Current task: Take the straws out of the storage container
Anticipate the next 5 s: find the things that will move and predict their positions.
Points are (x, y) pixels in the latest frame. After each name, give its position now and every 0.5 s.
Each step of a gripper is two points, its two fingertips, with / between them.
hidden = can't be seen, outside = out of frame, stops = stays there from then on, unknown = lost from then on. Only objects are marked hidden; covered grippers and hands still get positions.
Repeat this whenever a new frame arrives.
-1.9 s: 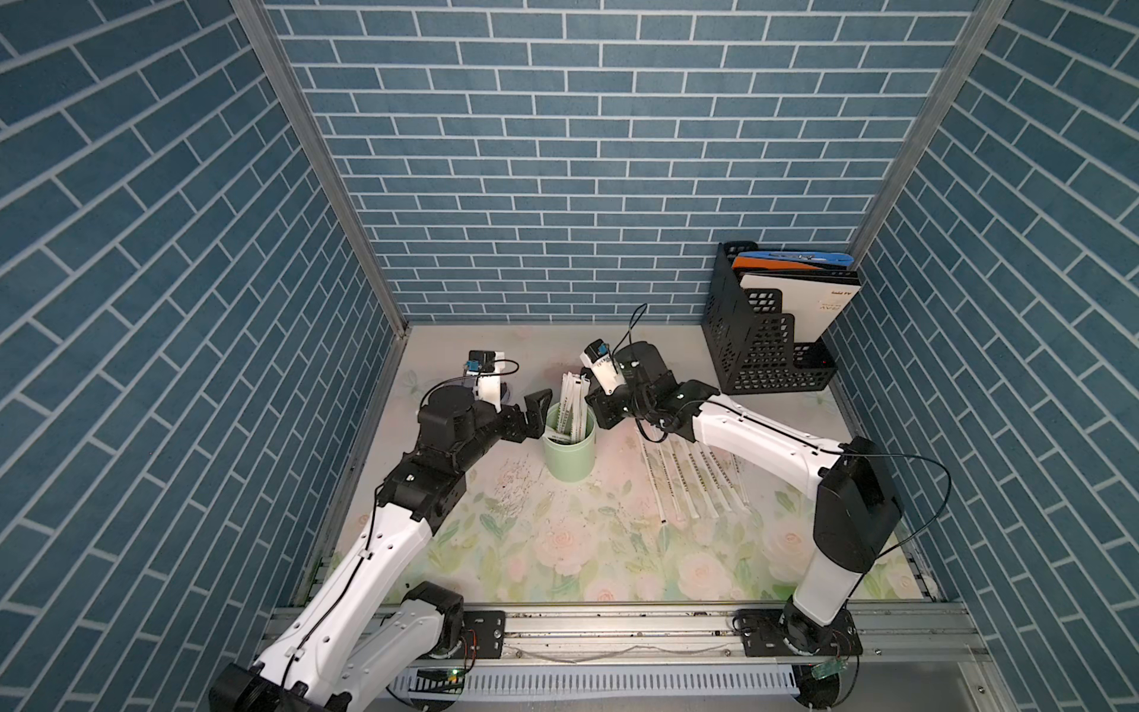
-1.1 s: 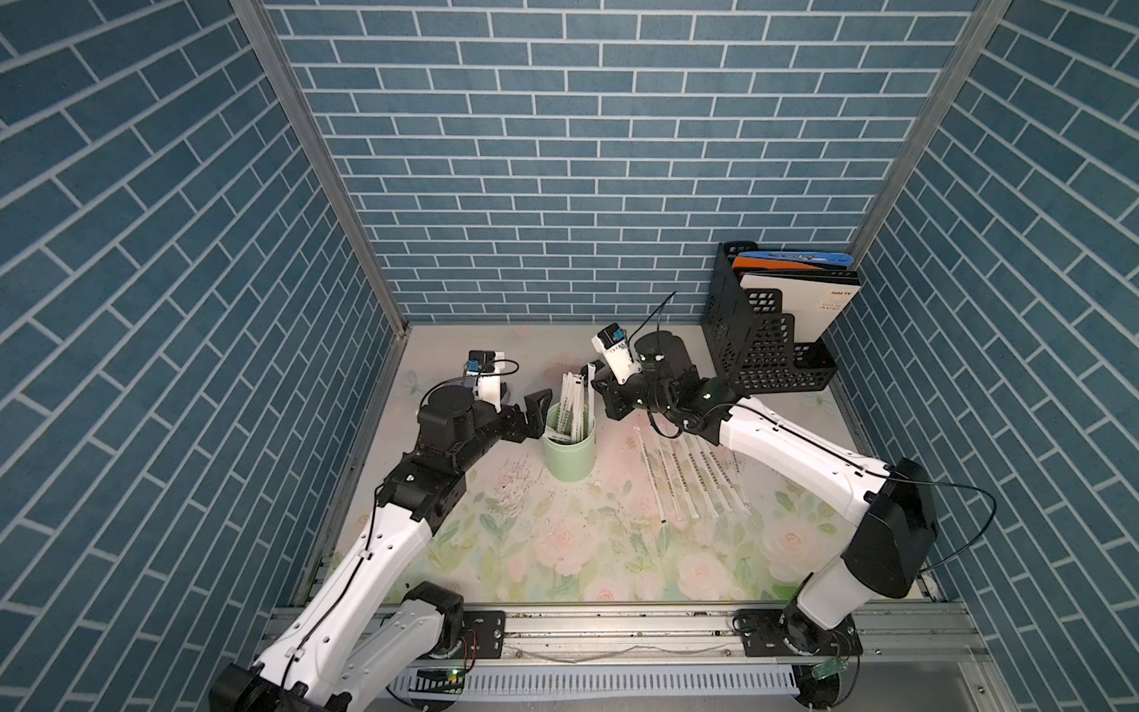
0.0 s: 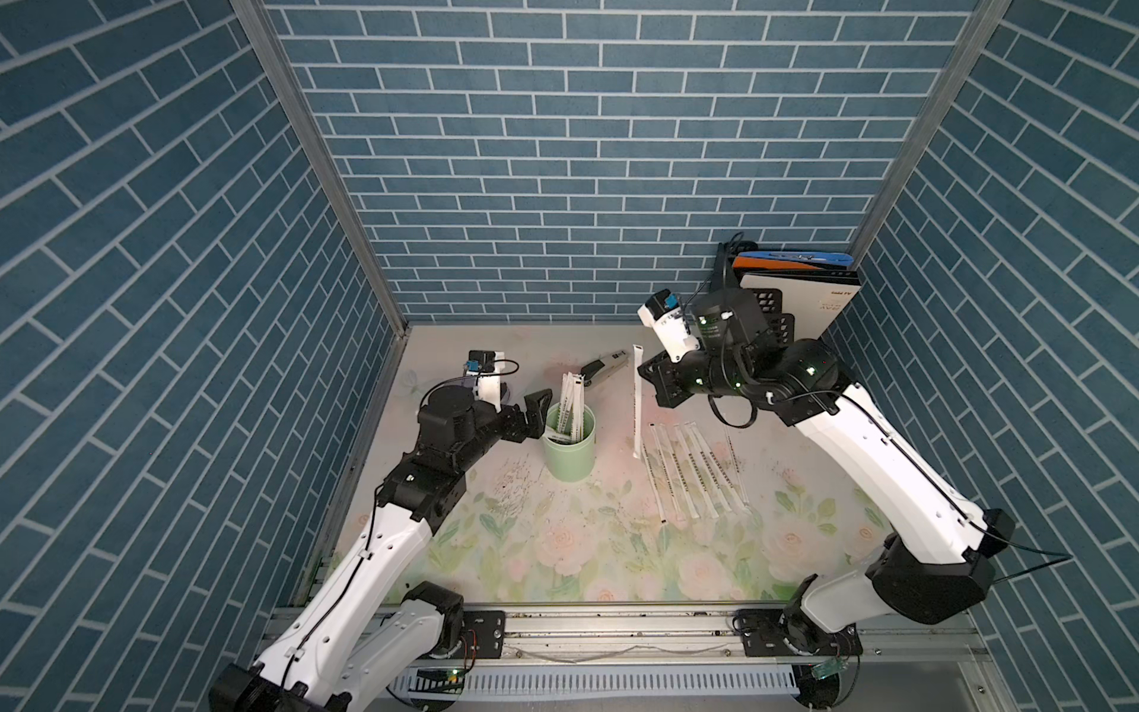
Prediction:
paper-wrapped straw: (637, 402) (639, 450) (641, 472) (636, 473) stops
right gripper: (637, 370)/(639, 365) (630, 415)/(630, 409) (634, 431)/(634, 425) (631, 434)/(631, 429) (631, 434)/(632, 427) (616, 429)/(619, 418) (586, 417)/(590, 407) (570, 412)/(573, 402) (568, 408)/(571, 401) (569, 404)/(571, 399) (571, 397)/(573, 392)

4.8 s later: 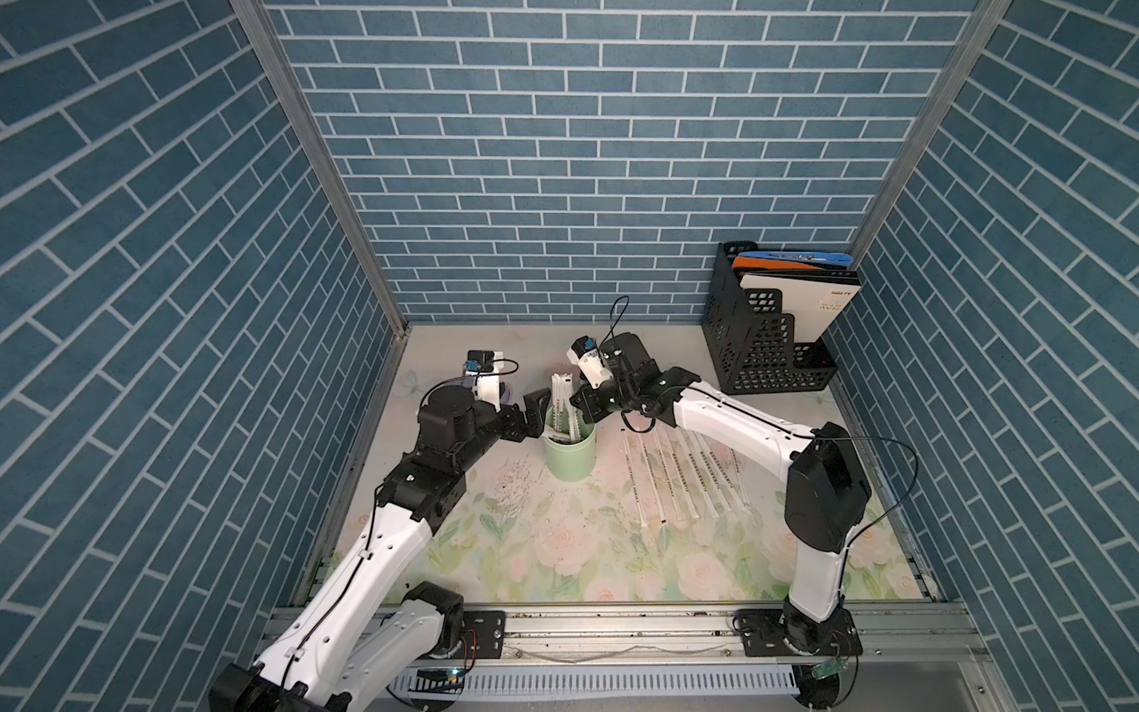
paper-wrapped straw: (573, 415) (575, 407) (576, 400) (594, 393) (616, 391) (634, 443) (623, 461) (621, 469) (621, 470) (620, 481) (619, 484)
right gripper: (569, 402)/(571, 397) (574, 390)/(575, 385) (578, 378)/(578, 373) (595, 367)/(595, 362) (615, 362)/(615, 356) (629, 412)/(629, 406) (618, 429)/(618, 424) (616, 435)/(616, 430) (617, 436)/(617, 431) (616, 436)/(619, 428) (595, 425)/(599, 416)

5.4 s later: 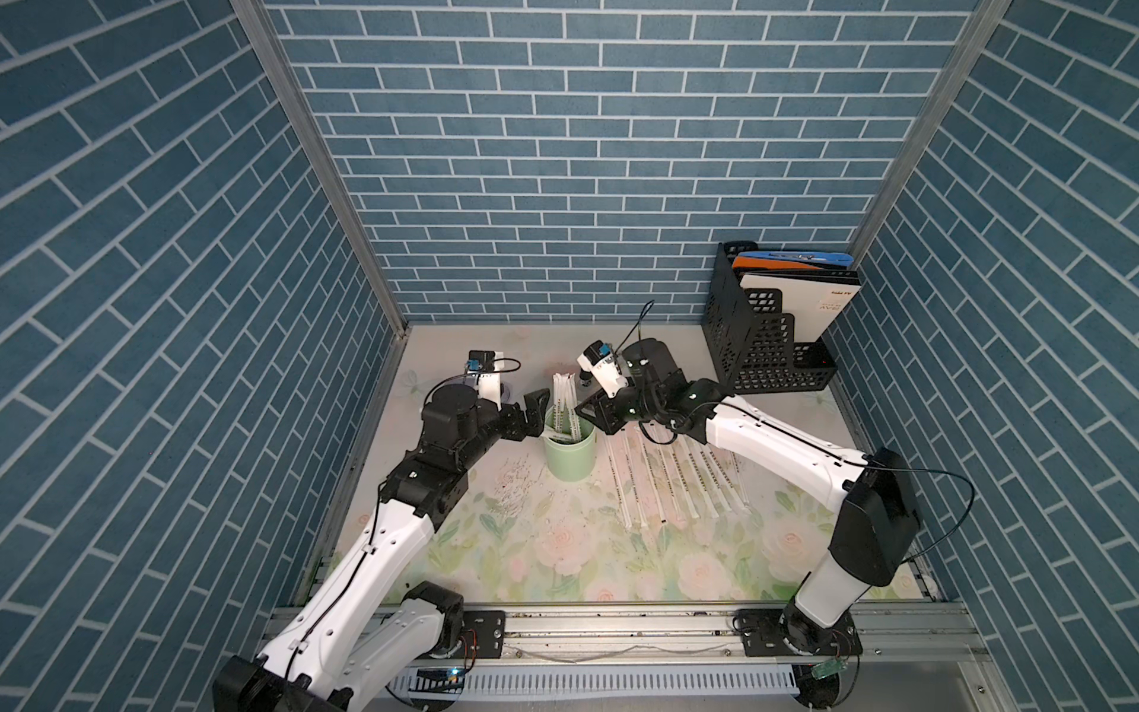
paper-wrapped straw: (562, 415) (559, 426) (555, 431) (555, 431) (554, 429) (553, 427) (555, 424) (563, 407) (604, 369) (689, 366) (746, 432)
left gripper: (548, 388)/(543, 424) (525, 378)/(525, 416) (509, 374)/(514, 413) stops
right gripper: (575, 413)/(578, 404) (550, 436)/(554, 428) (534, 449)/(539, 441) (532, 443)/(538, 436) (534, 435)/(538, 429) (536, 429)/(539, 424) (544, 420)/(548, 415) (553, 390)/(557, 384) (599, 343)/(602, 337) (688, 335)/(691, 330) (740, 394)/(744, 391)

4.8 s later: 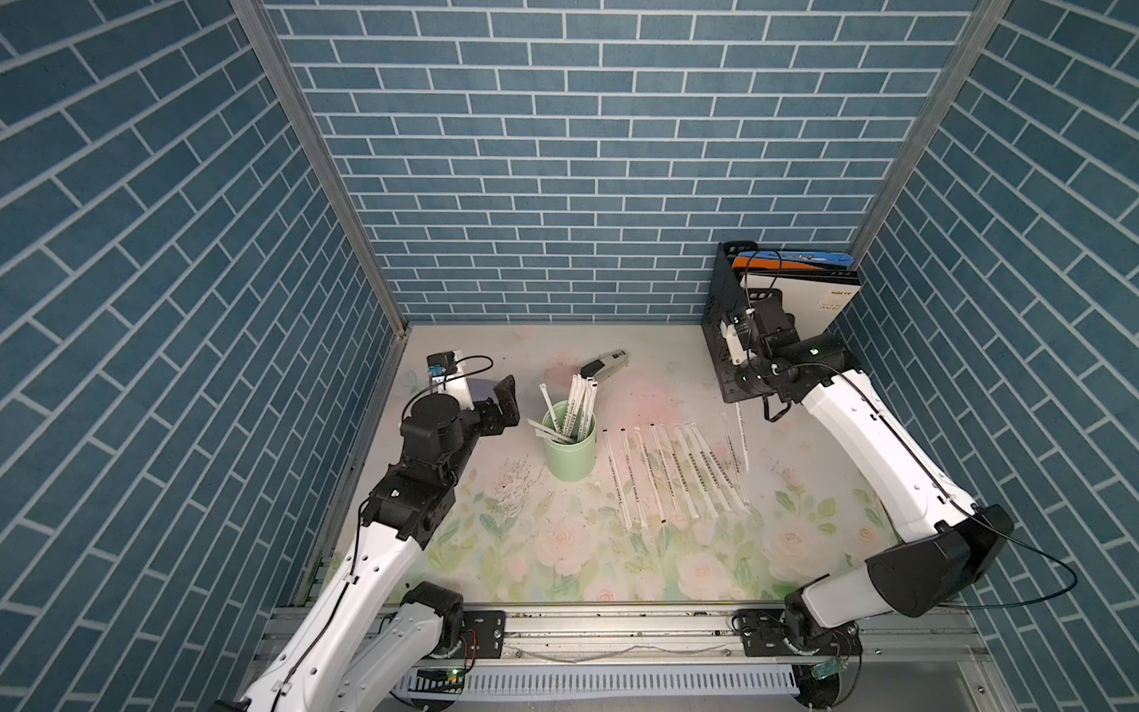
paper-wrapped straw: (739, 420) (758, 451) (761, 461) stops
paper-wrapped straw: (584, 417) (584, 417) (584, 417) (584, 417) (584, 417) (584, 417) (584, 417) (584, 417) (584, 415) (588, 403) (619, 367)
right gripper: (733, 381)/(737, 377) (751, 413)/(756, 412) (754, 423)/(760, 423) (749, 423)/(757, 423) (712, 413)/(721, 409) (642, 400)/(646, 389) (595, 406)/(599, 396) (586, 411)/(589, 402) (586, 404)/(588, 398) (588, 388)/(590, 383) (621, 345)/(623, 340)

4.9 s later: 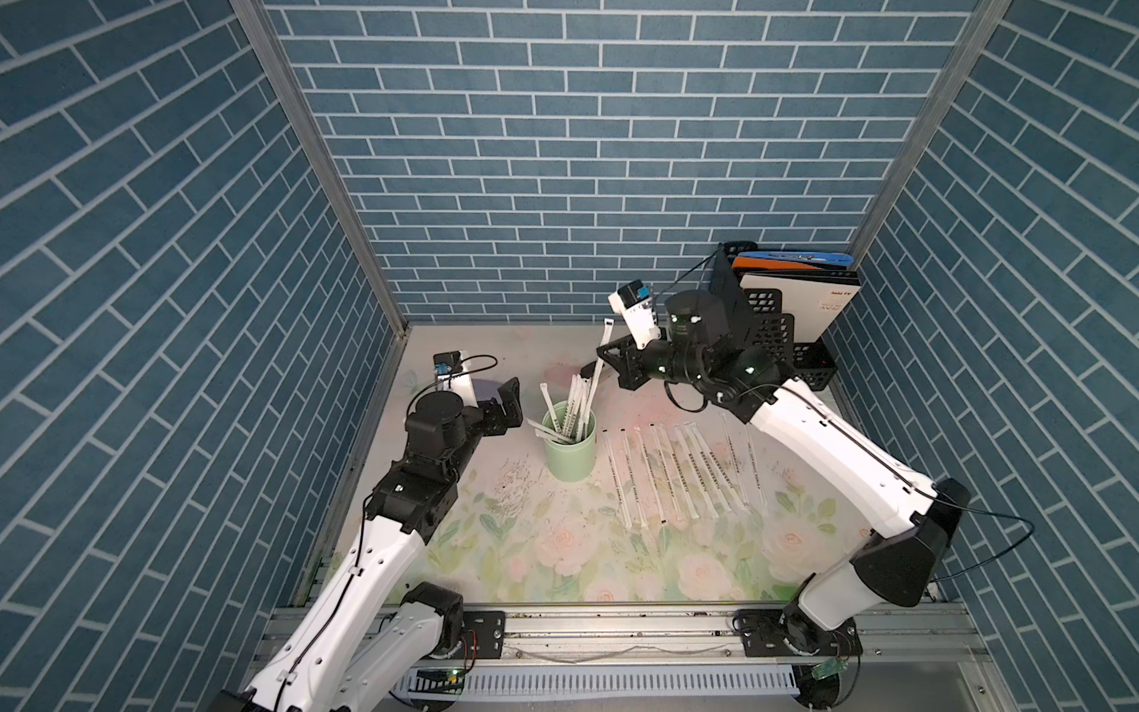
paper-wrapped straw: (596, 374) (708, 338) (756, 438) (772, 456) (778, 463) stops
right gripper: (598, 352)/(600, 347) (712, 315)/(714, 310) (749, 399)/(755, 399) (765, 420)/(770, 420) (771, 431)/(776, 431) (769, 431)/(777, 431) (720, 416)/(730, 413) (622, 401)/(627, 392) (577, 407)/(581, 399) stops

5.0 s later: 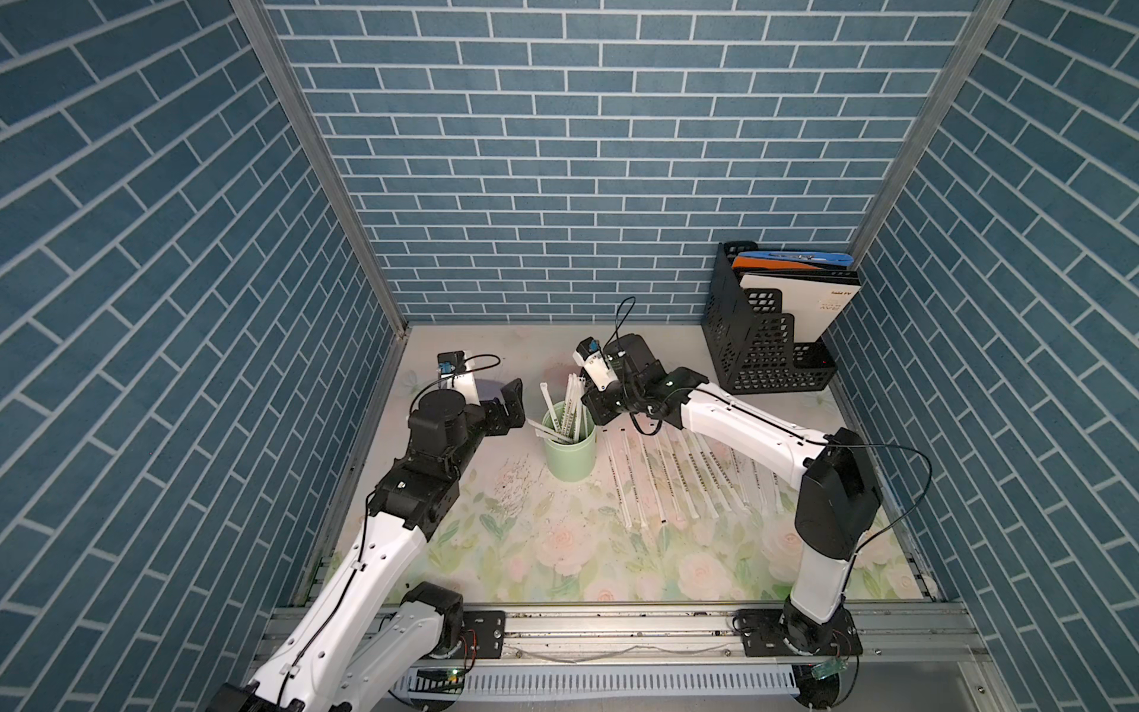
paper-wrapped straw: (580, 413) (601, 366) (661, 352) (756, 404) (795, 457) stops
left gripper: (520, 379)/(523, 418) (523, 380)/(525, 418) (526, 381)/(527, 419) (528, 382)/(528, 420) (531, 383)/(529, 420) (532, 383)/(530, 420) (532, 384)/(530, 421) (532, 384)/(530, 422) (532, 390)/(530, 426) (539, 425)/(536, 458) (551, 449)/(547, 482)
right gripper: (582, 401)/(584, 395) (601, 350)/(604, 345) (659, 331)/(662, 326) (751, 373)/(756, 371) (787, 420)/(793, 420) (787, 434)/(792, 434) (785, 432)/(791, 432) (781, 431)/(791, 431) (742, 429)/(747, 417) (699, 413)/(701, 400) (687, 408)/(690, 397)

